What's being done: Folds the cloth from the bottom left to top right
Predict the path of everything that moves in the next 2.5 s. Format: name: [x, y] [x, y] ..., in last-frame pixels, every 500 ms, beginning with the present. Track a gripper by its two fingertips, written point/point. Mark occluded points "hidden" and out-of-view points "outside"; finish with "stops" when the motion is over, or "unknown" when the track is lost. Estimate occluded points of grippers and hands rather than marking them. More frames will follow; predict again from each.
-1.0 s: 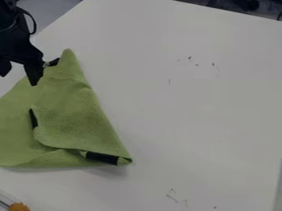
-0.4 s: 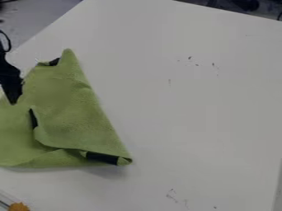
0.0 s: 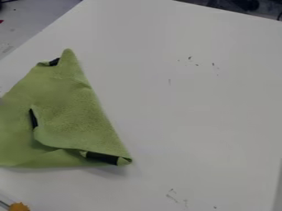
green cloth: [57, 122] [56, 122] [54, 122] [54, 122] [63, 122] [64, 122]
black robot gripper: outside outside outside [4, 111]/[3, 109] [24, 100]/[19, 98] [36, 102]/[32, 100]

